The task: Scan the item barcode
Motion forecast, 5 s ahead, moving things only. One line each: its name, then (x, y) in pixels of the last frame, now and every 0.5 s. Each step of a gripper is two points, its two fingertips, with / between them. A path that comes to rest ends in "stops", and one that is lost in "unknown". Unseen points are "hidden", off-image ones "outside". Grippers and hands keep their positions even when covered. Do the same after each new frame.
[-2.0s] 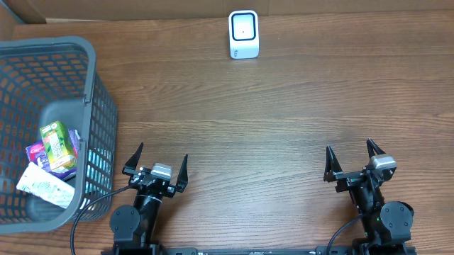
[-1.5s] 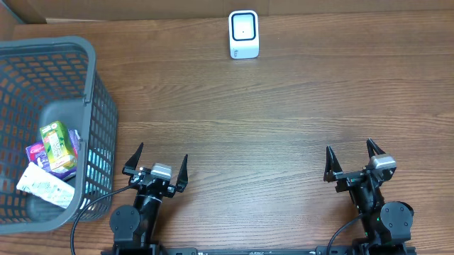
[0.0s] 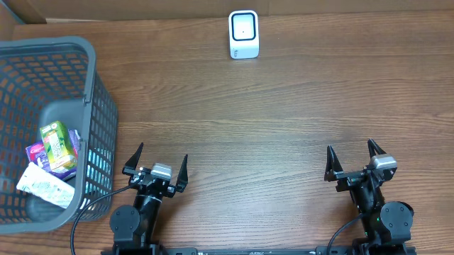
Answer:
robot's left gripper: (145, 145)/(183, 156) (145, 145)/(183, 155) (140, 143)/(180, 153) (134, 133)/(175, 142) (130, 99)/(174, 111) (117, 76)/(166, 88) (119, 81)/(166, 92) (12, 142)/(55, 108) (7, 153)/(31, 124) (27, 155)/(48, 130) (43, 162)/(65, 139)
robot's right gripper: (330, 146)/(368, 140) (330, 146)/(368, 140) (330, 146)/(368, 140) (336, 148)/(376, 141) (351, 152)/(398, 143) (338, 135)/(381, 122) (328, 126)/(367, 117) (318, 128)/(353, 122) (313, 126)/(346, 123) stops

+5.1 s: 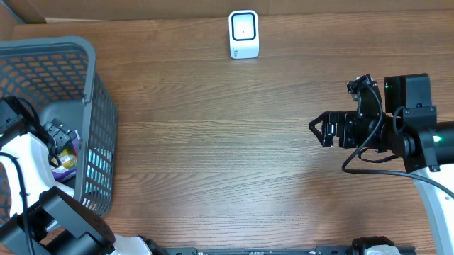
green drink carton: (58, 147) (57, 143) (56, 139) (37, 88) (124, 68) (241, 96) (274, 137) stops
robot's left gripper: (41, 163)/(67, 138) (54, 161)/(67, 148) (51, 151)/(60, 142) (30, 103)/(40, 95) (121, 74)/(133, 70) (240, 107)/(249, 106) (270, 145)/(278, 145) (266, 142)/(287, 144) (215, 78)/(257, 78) (48, 111)/(92, 83) (22, 152)/(51, 119)
robot's right gripper: (311, 127)/(344, 125) (311, 127)/(344, 125) (311, 127)/(344, 125) (311, 127)/(344, 126) (311, 129)/(344, 127) (313, 128)/(347, 128) (361, 112)/(396, 134) (401, 112)/(431, 142) stops

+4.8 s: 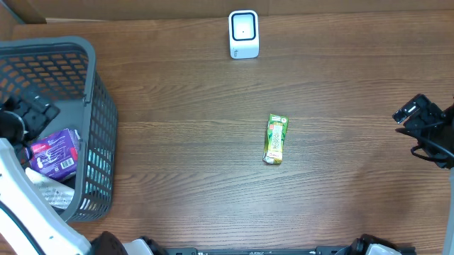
purple soft pack: (54, 154) (54, 154) (54, 154) (54, 155) (47, 140) (30, 102) (98, 64) (183, 99) (213, 121) (230, 135) (233, 137)
teal packet: (97, 163) (97, 163) (97, 163) (97, 163) (98, 159) (98, 151) stops
white tube with gold cap: (52, 188) (52, 188) hidden hidden (55, 187) (60, 182) stops
robot's left gripper: (19, 148)/(51, 111) (36, 151)/(64, 124) (55, 154)/(81, 134) (62, 150)/(63, 150) (53, 141)/(54, 141) (21, 86)/(21, 86) (89, 46)/(89, 46) (200, 89)/(200, 89) (233, 121)/(234, 121) (216, 107)/(242, 104) (150, 51)/(185, 41)

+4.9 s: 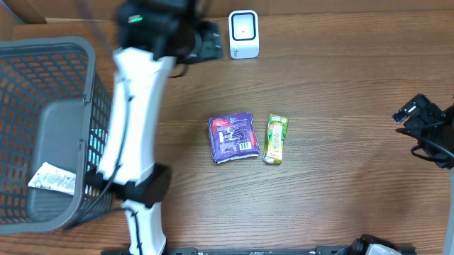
teal packet: (99, 149) (99, 149) (99, 149) (98, 148) (94, 148) (83, 155) (82, 153) (84, 150) (84, 150) (74, 136) (45, 94)
robot's left gripper: (179, 55)/(211, 47) (43, 129)/(70, 101) (40, 155)/(60, 130) (74, 163)/(92, 146) (83, 153)/(100, 143) (60, 164)/(83, 151) (58, 158)/(86, 146) (69, 142)/(94, 133) (79, 150)/(101, 142) (85, 147)/(92, 144) (39, 90)/(47, 86)

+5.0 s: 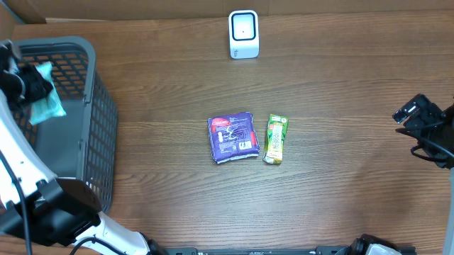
teal packet: (45, 94) (124, 70) (210, 67) (288, 100) (308, 131) (309, 140) stops
robot's left gripper: (39, 90)/(47, 86) (99, 50)/(107, 48) (223, 63)/(230, 64) (297, 98)/(303, 100) (310, 128)/(326, 131) (306, 87)/(334, 90) (197, 23)/(238, 29) (42, 97)/(87, 73) (26, 164)/(48, 125) (66, 188)/(82, 154) (77, 202)/(92, 170)

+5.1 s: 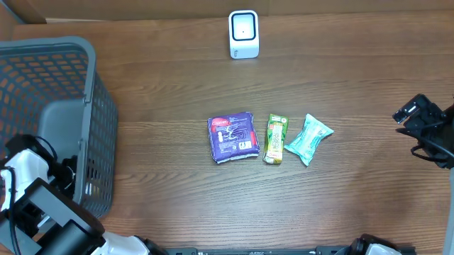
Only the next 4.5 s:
white tube with gold cap: (59, 188) (59, 188) (43, 139) (88, 75) (158, 79) (194, 118) (201, 134) stops
robot's left gripper: (81, 203)/(95, 174) (88, 184)/(88, 183) (63, 146)/(64, 145) (74, 87)/(76, 86) (172, 101)/(173, 101) (198, 139)/(199, 138) (196, 142)/(212, 140) (191, 103)/(207, 103) (130, 87)/(178, 86) (127, 134)/(171, 127)

